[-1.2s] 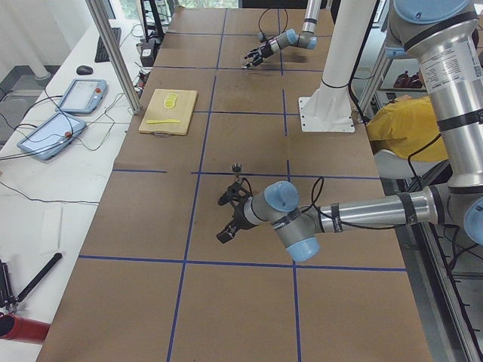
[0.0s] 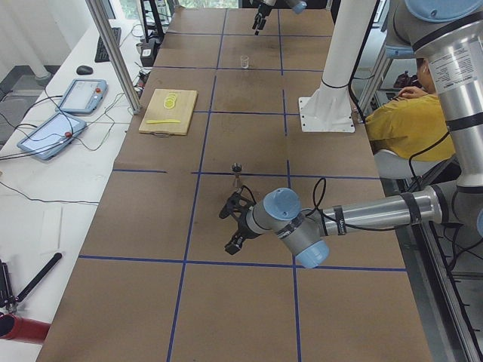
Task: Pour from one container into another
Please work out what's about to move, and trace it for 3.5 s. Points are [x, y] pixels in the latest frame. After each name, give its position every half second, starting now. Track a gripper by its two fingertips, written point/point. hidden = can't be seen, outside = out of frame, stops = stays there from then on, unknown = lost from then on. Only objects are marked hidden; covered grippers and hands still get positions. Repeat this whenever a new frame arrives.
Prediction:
robot's left gripper: [227, 247]/[240, 226] [213, 235]/[223, 211] [210, 247]/[218, 221] [219, 258]/[227, 231] [221, 253]/[230, 227] [218, 252]/[227, 227] [207, 259]/[216, 234] [204, 257]/[214, 232]
robot's right gripper: [256, 34]/[254, 28] [248, 7]/[246, 3] outside [252, 5]/[249, 0] [250, 12]/[248, 7] [249, 10]/[246, 5] stops

